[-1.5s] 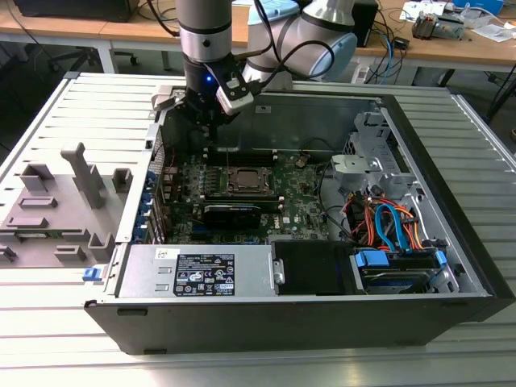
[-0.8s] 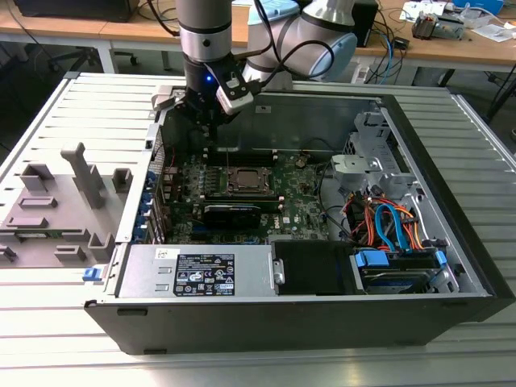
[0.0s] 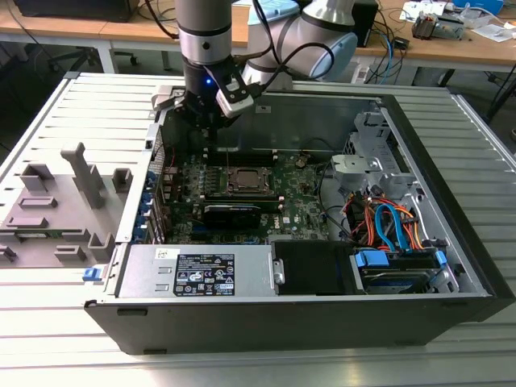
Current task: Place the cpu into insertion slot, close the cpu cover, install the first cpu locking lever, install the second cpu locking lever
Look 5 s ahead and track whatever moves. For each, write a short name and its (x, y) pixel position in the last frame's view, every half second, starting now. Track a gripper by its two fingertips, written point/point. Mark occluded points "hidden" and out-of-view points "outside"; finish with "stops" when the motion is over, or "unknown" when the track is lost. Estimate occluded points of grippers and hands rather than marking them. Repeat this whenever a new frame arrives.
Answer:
metal CPU locking lever: (227, 158) (227, 158) (227, 158) (227, 158) (228, 157) (229, 157) (230, 157) (236, 159) (243, 160) stops
gripper: (214, 142)/(213, 142) (213, 145)/(213, 145) (215, 147)/(214, 147) (220, 147)/(219, 147) (224, 148)/(223, 148) stops

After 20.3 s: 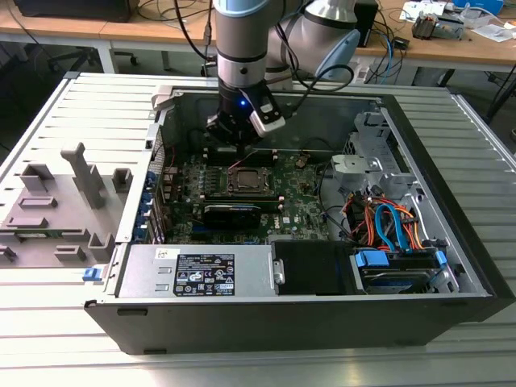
gripper: (240, 158)/(240, 158) (241, 158)/(241, 158) (242, 158)/(241, 158) (243, 159)/(242, 159) (244, 160)/(244, 160) (247, 162)/(246, 162) (249, 163)/(248, 163) stops

